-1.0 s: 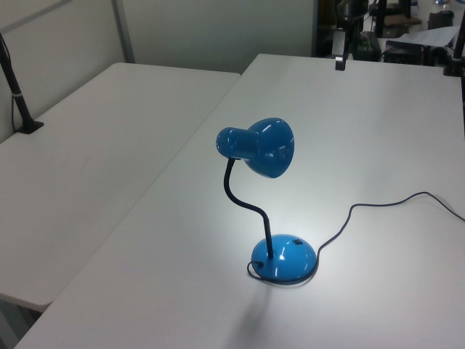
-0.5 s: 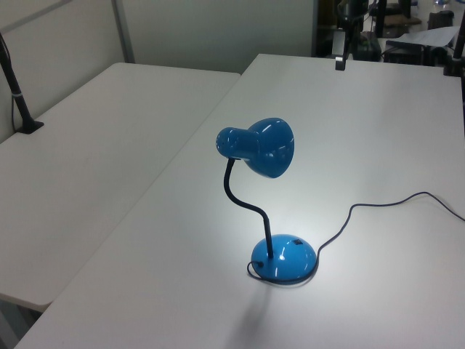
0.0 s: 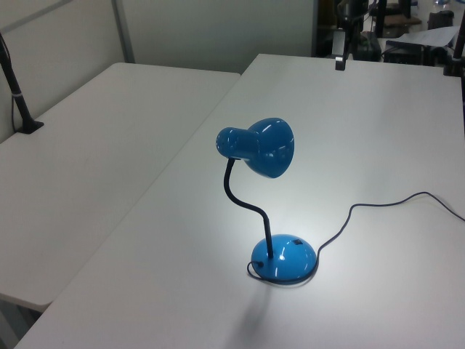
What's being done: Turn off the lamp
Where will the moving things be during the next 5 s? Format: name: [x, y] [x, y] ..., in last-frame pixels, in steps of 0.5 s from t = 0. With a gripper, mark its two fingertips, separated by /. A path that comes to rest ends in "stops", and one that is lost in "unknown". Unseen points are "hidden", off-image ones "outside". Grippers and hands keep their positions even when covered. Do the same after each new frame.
gripper: [352, 54]/[340, 70] [351, 55]/[340, 70] [347, 65]/[344, 69] [346, 67]/[346, 67] [344, 82]/[344, 82] [332, 148]/[332, 149] [322, 183]/[322, 184] [312, 209]/[312, 209] [309, 222]/[309, 222] [303, 238]/[303, 238] [304, 241]/[304, 241]

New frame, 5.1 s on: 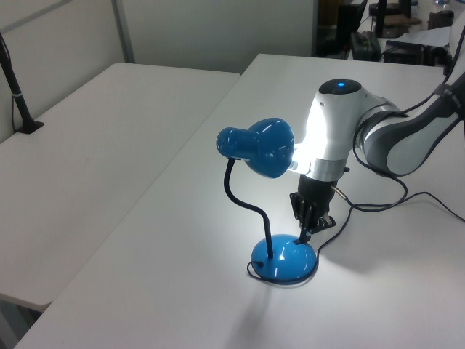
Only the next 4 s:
gripper: [304, 241]/[304, 241] [304, 241]/[304, 241] [301, 238]/[301, 238] [302, 241]/[302, 241] [318, 237]/[318, 238] [331, 159]/[331, 159] [334, 87]/[333, 92] [342, 56]/[337, 72] [347, 38]/[338, 52]

